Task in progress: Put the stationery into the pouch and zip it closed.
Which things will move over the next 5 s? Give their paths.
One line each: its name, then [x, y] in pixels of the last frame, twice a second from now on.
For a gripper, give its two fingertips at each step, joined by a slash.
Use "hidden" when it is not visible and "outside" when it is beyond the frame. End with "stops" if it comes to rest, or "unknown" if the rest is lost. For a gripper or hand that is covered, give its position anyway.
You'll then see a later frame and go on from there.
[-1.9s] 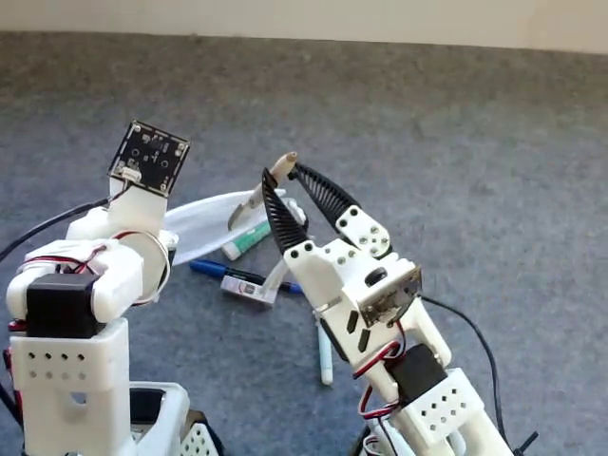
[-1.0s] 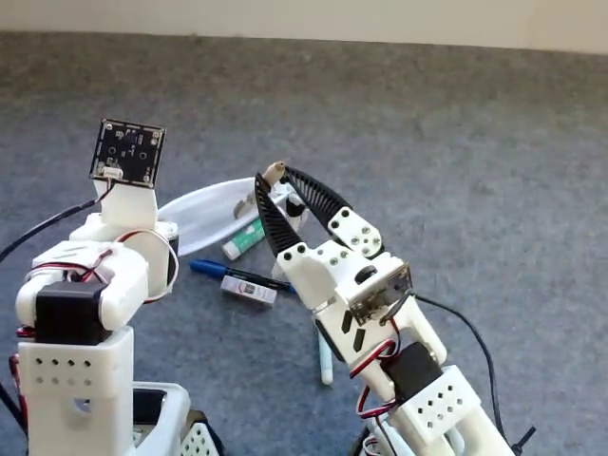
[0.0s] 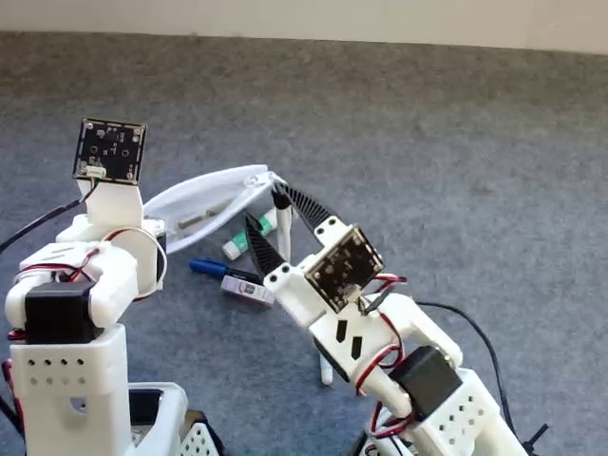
white mesh zipper pouch: [201, 207] [163, 196] stops
beige pen: [205, 214] [159, 211] stops
light blue pen: [323, 328] [323, 328] [323, 328] [323, 327] [322, 324] [320, 304] [322, 282] [323, 273] [312, 272] [286, 271] [256, 274]
left gripper: [138, 238]/[145, 239] [103, 234]/[111, 234] stops
right gripper: [246, 217]/[275, 184] [304, 226]/[337, 205] [316, 245]/[347, 234] [313, 271]/[340, 265] [311, 285]/[333, 281] [312, 271]/[328, 269] [314, 248]/[329, 245] [314, 239]/[333, 236] [303, 235]/[322, 233] [276, 251]/[296, 244] [247, 259]/[271, 250]

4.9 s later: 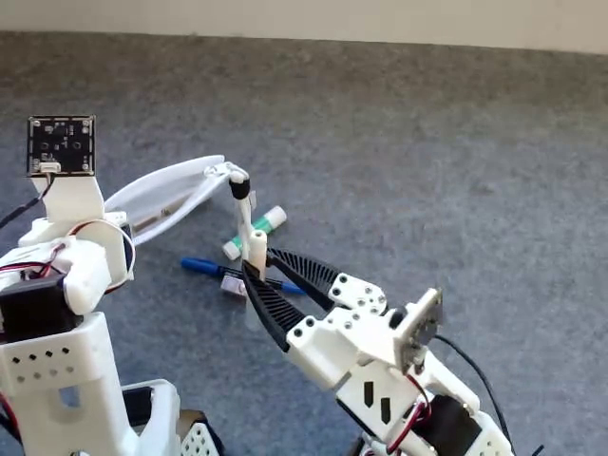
white mesh zipper pouch: [164, 198] [164, 198] [164, 199] [164, 199] [164, 199] [165, 200] [158, 200] [123, 198] [97, 199] [90, 200] [90, 200]
light blue pen: [256, 279] [260, 255] [221, 190] [196, 176] [171, 162] [163, 189] [157, 211] hidden hidden hidden hidden
left gripper: [104, 235]/[111, 235] [104, 235]/[111, 235] [104, 236]/[111, 236] [104, 236]/[111, 236] [104, 236]/[111, 236] [104, 236]/[111, 236] [98, 236]/[105, 236] [68, 241]/[76, 239] [47, 245]/[55, 243] [41, 247]/[48, 244] [41, 247]/[48, 244]
right gripper: [244, 262]/[267, 254] [257, 246]/[289, 236] [216, 181]/[255, 171] [189, 162]/[221, 154] [162, 142]/[187, 138] [173, 152]/[201, 135] [188, 169]/[219, 143] [219, 216]/[250, 194] [237, 247]/[267, 227] [241, 265]/[268, 246] [241, 283]/[266, 263]

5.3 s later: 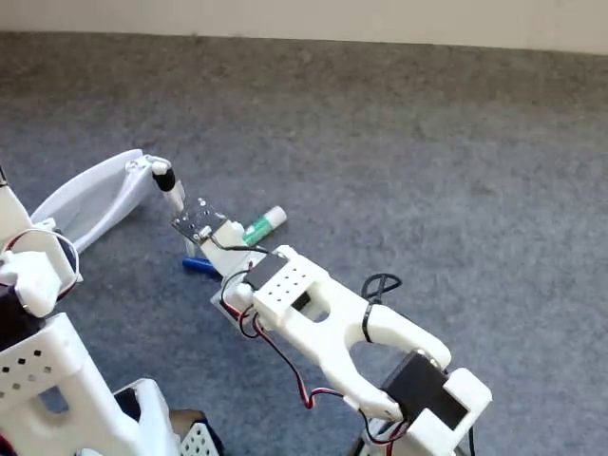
white mesh zipper pouch: [90, 200] [90, 200] [90, 200] [90, 200] [90, 200] [90, 200] [90, 200] [93, 200] [104, 199] [116, 197] [127, 197]
small white eraser box: hidden hidden [247, 293] hidden hidden hidden hidden hidden hidden hidden [219, 268]
left gripper: [41, 247]/[48, 244] [41, 247]/[48, 244] [41, 247]/[48, 244] [41, 247]/[48, 244] [41, 247]/[48, 244] [41, 247]/[48, 244] [41, 247]/[48, 244] [43, 246]/[50, 243] [51, 241]/[59, 239] [60, 237]/[68, 234] [69, 233]/[77, 231]
right gripper: [241, 294]/[264, 274] [241, 294]/[263, 275] [239, 297]/[261, 280] [239, 301]/[259, 283] [237, 302]/[255, 285] [237, 301]/[253, 286] [234, 300]/[251, 285] [229, 298]/[246, 282] [219, 290]/[238, 274] [209, 283]/[230, 265] [205, 270]/[228, 254]

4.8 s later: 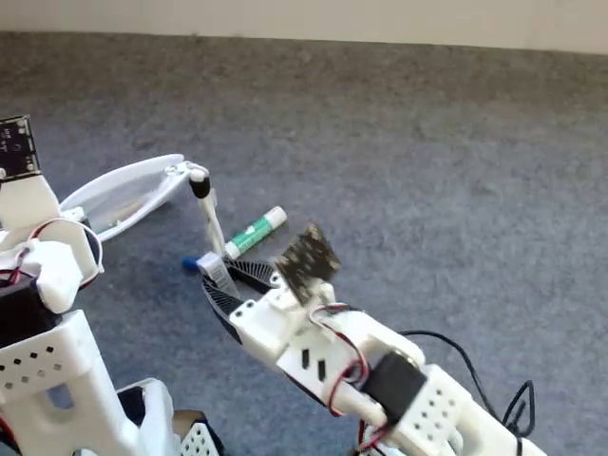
white mesh zipper pouch: [123, 197] [127, 197] [127, 197] [128, 197] [129, 198] [130, 205] [129, 203] [129, 203] [128, 201] [120, 201] [100, 200]
beige pen: [121, 217] [124, 216] [124, 216] hidden hidden hidden hidden hidden [133, 215] [133, 215] hidden
small white eraser box: [219, 276] [197, 256] [161, 228] [130, 180] [127, 178] [120, 220] [116, 223] [115, 224] [113, 224] [106, 225] [88, 225]
left gripper: [66, 234]/[73, 232] [69, 233]/[77, 231] [70, 233]/[77, 231] [70, 235]/[78, 233] [71, 235]/[78, 233] [72, 237]/[80, 235] [71, 237]/[79, 235] [71, 237]/[78, 235] [69, 237]/[77, 235] [63, 238]/[70, 236] [46, 241]/[54, 239]
right gripper: [203, 278]/[225, 260] [182, 258]/[206, 241] [144, 231]/[169, 212] [113, 181]/[140, 166] [114, 170]/[140, 155] [116, 172]/[144, 141] [113, 163]/[143, 132] [131, 166]/[162, 136] [185, 179]/[216, 154] [230, 204]/[260, 181] [231, 231]/[260, 209]

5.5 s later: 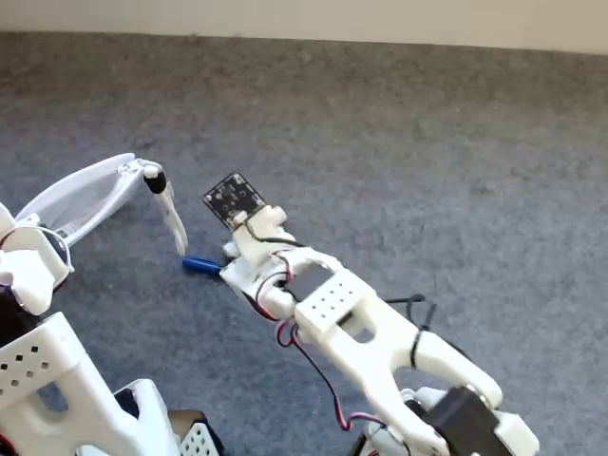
white mesh zipper pouch: [80, 199] [80, 199] [80, 199] [80, 199] [83, 200] [90, 201] [100, 202] [138, 203] [154, 203] stops
light blue pen: hidden hidden hidden hidden hidden hidden [105, 213] [140, 204] [156, 202] stops
small white eraser box: [70, 226] [70, 226] [70, 226] [70, 226] [73, 226] [78, 226] [84, 224] [112, 216] [128, 212] stops
blue and black marker: [244, 276] [244, 276] [244, 278] [241, 290] [242, 290] [241, 286] [238, 273] [236, 257] [192, 251] [167, 238] [170, 180]
left gripper: [29, 244]/[37, 241] [29, 244]/[37, 241] [29, 244]/[37, 241] [29, 244]/[37, 241] [32, 243]/[39, 240] [37, 241]/[45, 239] [45, 240]/[53, 237] [79, 232]/[87, 230] [92, 229]/[99, 228] stops
right gripper: [232, 258]/[260, 237] [225, 278]/[249, 260] [221, 277]/[239, 263] [221, 277]/[235, 269] [219, 274]/[233, 265] [216, 266]/[231, 256] [213, 254]/[231, 244] [216, 235]/[235, 228] [172, 239]/[193, 227] [143, 224]/[166, 207] [151, 166]/[176, 155]

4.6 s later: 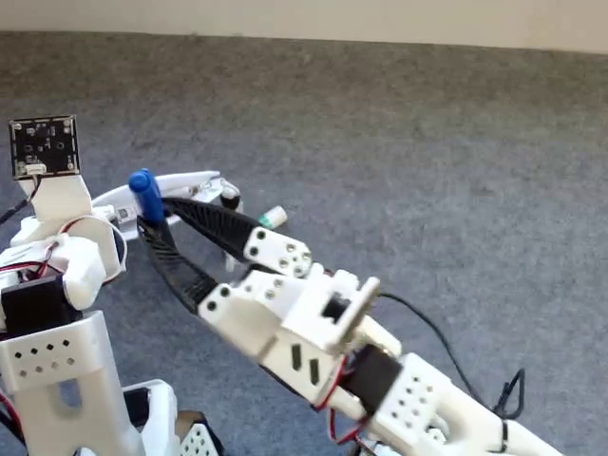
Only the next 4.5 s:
blue and black marker: [163, 235] [167, 180] [156, 180] [161, 201] [176, 204] [177, 199] [175, 194] [176, 208] [176, 214] [171, 211]
right gripper: [139, 219]/[162, 201] [149, 167]/[172, 156] [138, 175]/[158, 165] [138, 208]/[152, 191] [144, 225]/[170, 187] [157, 203]/[179, 176] [172, 177]/[185, 168] [183, 193]/[192, 189] [186, 210]/[195, 205] [183, 212]/[192, 207]

